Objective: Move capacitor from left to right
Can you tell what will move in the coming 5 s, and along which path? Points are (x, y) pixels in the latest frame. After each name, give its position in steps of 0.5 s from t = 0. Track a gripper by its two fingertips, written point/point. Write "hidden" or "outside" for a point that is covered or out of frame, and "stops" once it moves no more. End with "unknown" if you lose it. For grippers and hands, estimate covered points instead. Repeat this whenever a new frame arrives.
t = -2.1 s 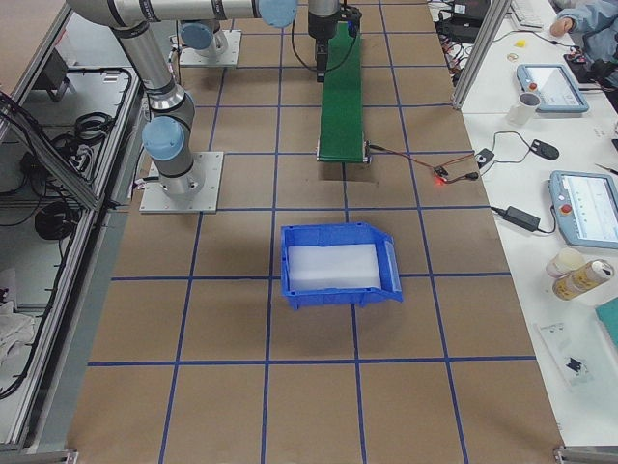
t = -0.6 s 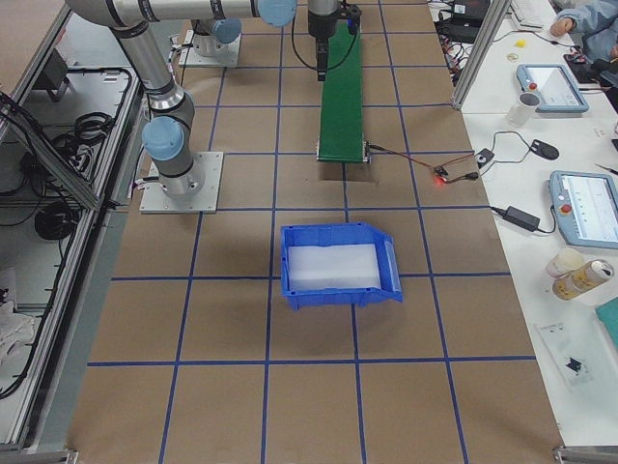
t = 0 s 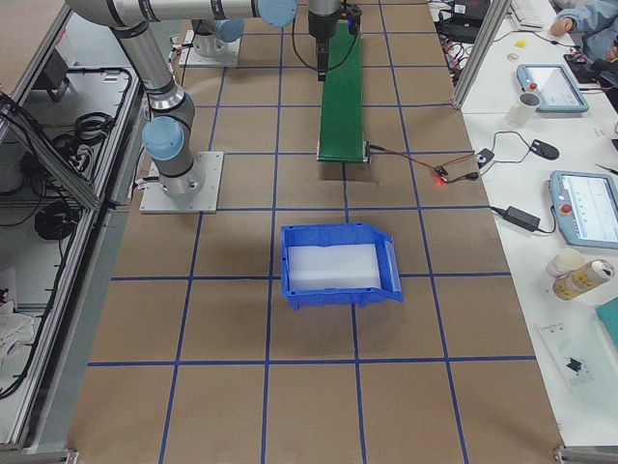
robot's left gripper: outside/(328, 1) outside/(325, 5) outside/(322, 6) (318, 0)/(321, 7) (316, 2)/(318, 8) outside/(319, 2) outside outside/(352, 3) (354, 18)/(353, 22) (352, 26)/(351, 30) (347, 28)/(346, 32)

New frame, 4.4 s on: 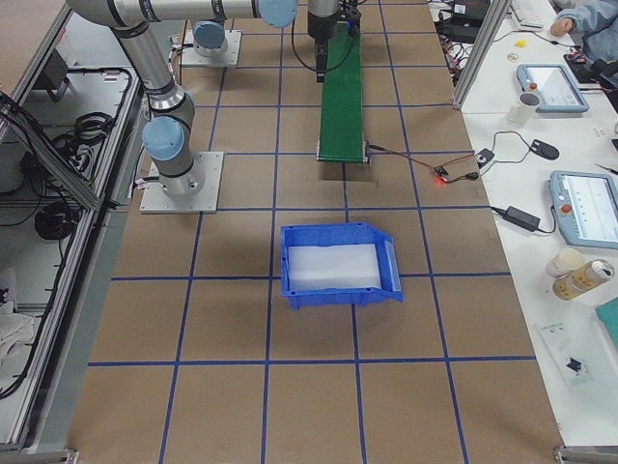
robot's left gripper: (352, 26)/(351, 29) (348, 28)/(347, 31) (346, 22)/(346, 29) (348, 1)/(348, 12) outside/(345, 1) outside outside outside stops
robot's right gripper: (320, 64)/(320, 82) (320, 64)/(320, 82) (320, 64)/(320, 82) (323, 65)/(323, 84) (343, 83)/(344, 102) (345, 108)/(345, 126) stops

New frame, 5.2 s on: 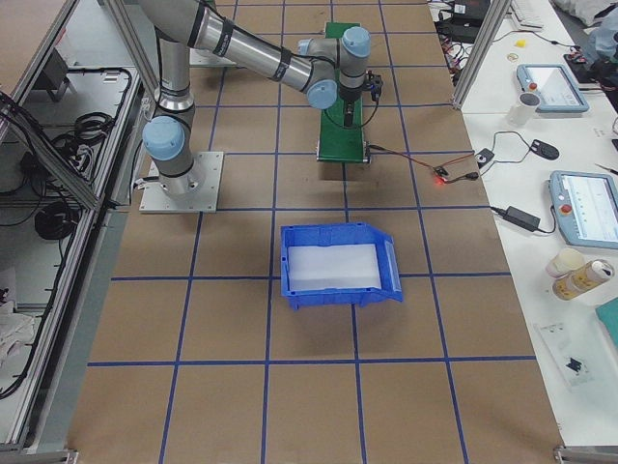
small dark cylindrical capacitor: hidden hidden hidden hidden (346, 127) (346, 129) (347, 155) (348, 196) (349, 234) (342, 254) (338, 266)
robot's right gripper: (347, 109)/(346, 129) (350, 107)/(348, 127) (350, 106)/(347, 126) (350, 106)/(346, 125) (349, 113)/(347, 130) (347, 126)/(347, 136) (355, 133)/(355, 140) (360, 170)/(361, 178) (348, 236)/(351, 246) (346, 260)/(350, 270) (349, 233)/(360, 259)

